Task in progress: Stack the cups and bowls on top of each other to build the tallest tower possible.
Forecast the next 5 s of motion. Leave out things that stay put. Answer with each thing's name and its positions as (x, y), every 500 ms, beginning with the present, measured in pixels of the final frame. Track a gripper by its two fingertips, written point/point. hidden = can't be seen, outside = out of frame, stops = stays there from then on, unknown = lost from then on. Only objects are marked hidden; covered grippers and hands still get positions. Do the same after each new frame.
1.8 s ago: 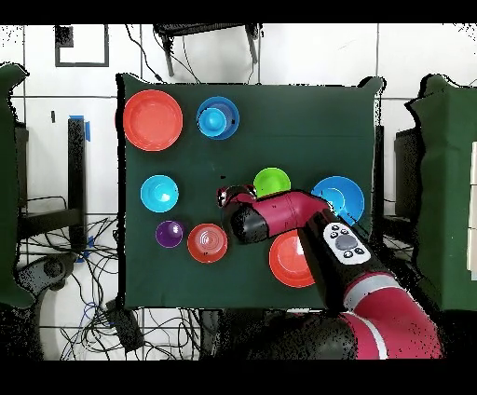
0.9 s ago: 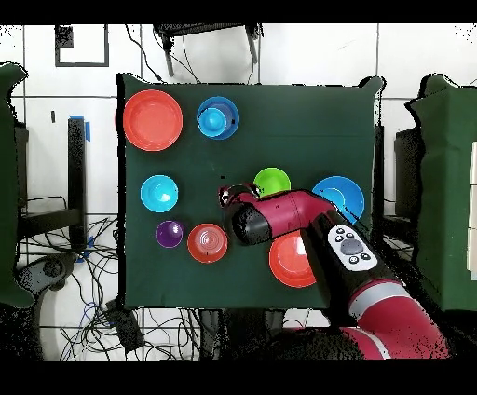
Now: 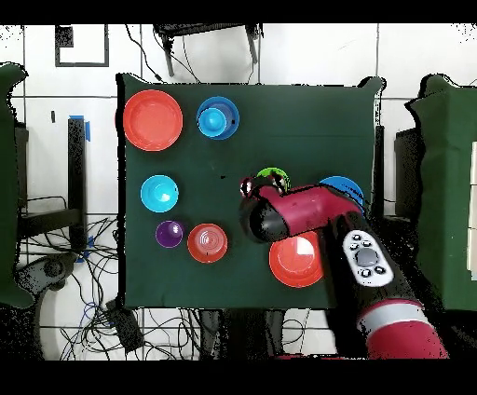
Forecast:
green cup: (272, 186) (272, 186) (272, 186) (272, 186) (272, 186) (264, 182) (257, 181) (257, 186) (257, 187) (260, 186) (269, 177)
gripper: (255, 175)/(269, 173) (270, 173)/(284, 173) (253, 174)/(267, 173) (252, 174)/(265, 173) (251, 176)/(264, 175) (239, 184)/(252, 183) (231, 188)/(244, 186) (233, 188)/(246, 186) (234, 187)/(247, 185) (245, 181)/(258, 180) (263, 174)/(277, 174)

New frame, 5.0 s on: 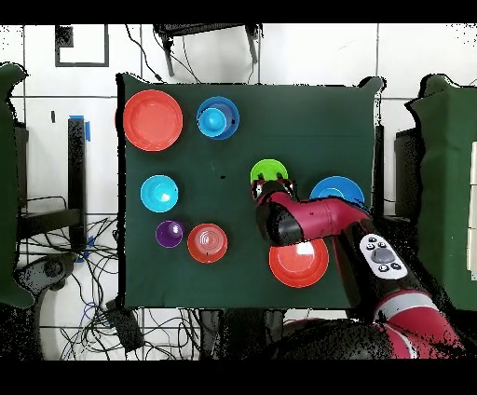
green cup: (269, 177) (269, 177) (265, 177) (260, 176) (265, 175) (273, 173) stops
gripper: (263, 174)/(277, 174) (262, 174)/(276, 173) (250, 176)/(263, 175) (243, 177)/(256, 175) (252, 176)/(265, 175) (262, 177)/(275, 177) (262, 178)/(275, 178) (258, 178)/(271, 177) (258, 178)/(271, 177) (257, 178)/(271, 177) (247, 179)/(261, 178)

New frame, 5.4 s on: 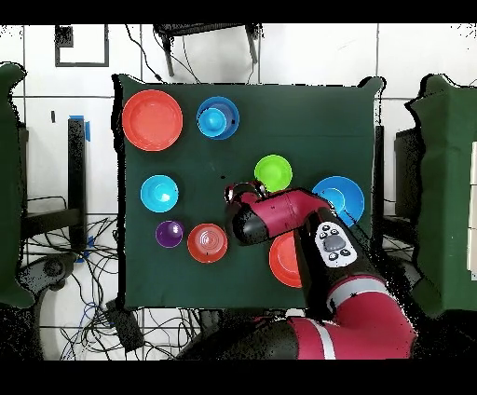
green cup: (273, 173) (275, 171) (278, 168) (282, 164) stops
gripper: (239, 181)/(252, 179) (244, 183)/(257, 181) (248, 181)/(261, 179) (252, 178)/(265, 176) (264, 175)/(278, 173) (262, 173)/(277, 172) (248, 176)/(262, 174) (248, 179)/(262, 176) (254, 176)/(268, 174) stops

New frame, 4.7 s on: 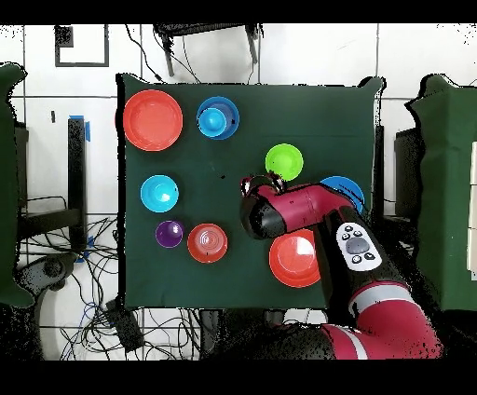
green cup: (284, 162) (284, 162) (284, 162) (282, 164) (278, 166) (283, 165) (291, 156) (290, 154) (278, 154) (273, 154) (274, 157)
gripper: (255, 174)/(268, 172) (256, 172)/(269, 170) (257, 169)/(270, 168) (255, 172)/(268, 170) (254, 173)/(267, 171) (258, 168)/(271, 167) (273, 156)/(273, 156) (273, 155)/(273, 155) (261, 153)/(261, 153) (254, 153)/(254, 153) (255, 156)/(255, 156)

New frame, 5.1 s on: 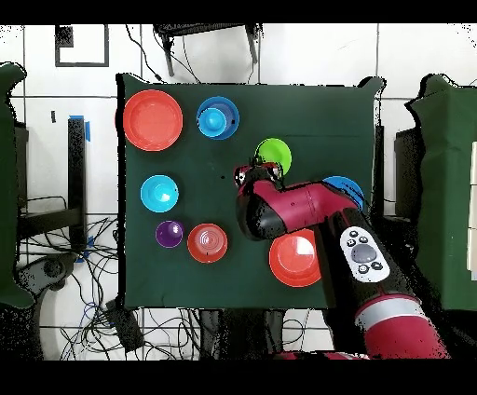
green cup: (274, 158) (277, 158) (279, 159) (275, 158) (253, 156) (248, 150) (249, 144) (245, 138) (232, 127) (225, 119) (224, 119)
gripper: (256, 157)/(256, 157) (258, 155)/(258, 155) (261, 154)/(261, 154) (256, 154)/(256, 154) (235, 152)/(235, 152) (229, 146)/(229, 146) (231, 140)/(231, 140) (226, 135)/(226, 135) (210, 124)/(210, 124) (204, 116)/(204, 116) (204, 117)/(204, 117)

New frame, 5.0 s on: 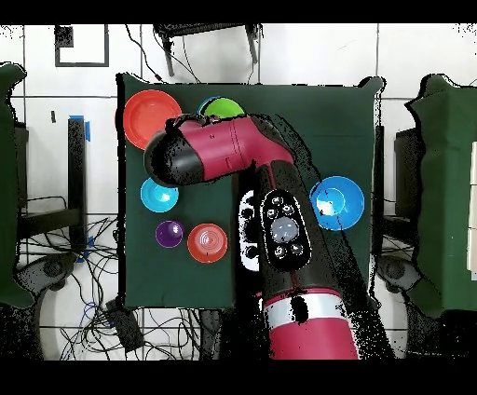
green cup: (224, 118) (227, 121) (228, 121) (227, 120) (226, 114) (226, 107) (224, 108) (225, 117) (226, 118) (225, 119) hidden
gripper: (203, 117)/(203, 117) (209, 118)/(209, 118) (212, 119)/(212, 119) (210, 118)/(210, 118) (209, 112)/(209, 112) (207, 103)/(207, 103) (206, 104)/(206, 104) (209, 115)/(209, 115) (211, 115)/(211, 115) (212, 117)/(212, 117) (213, 113)/(213, 113)

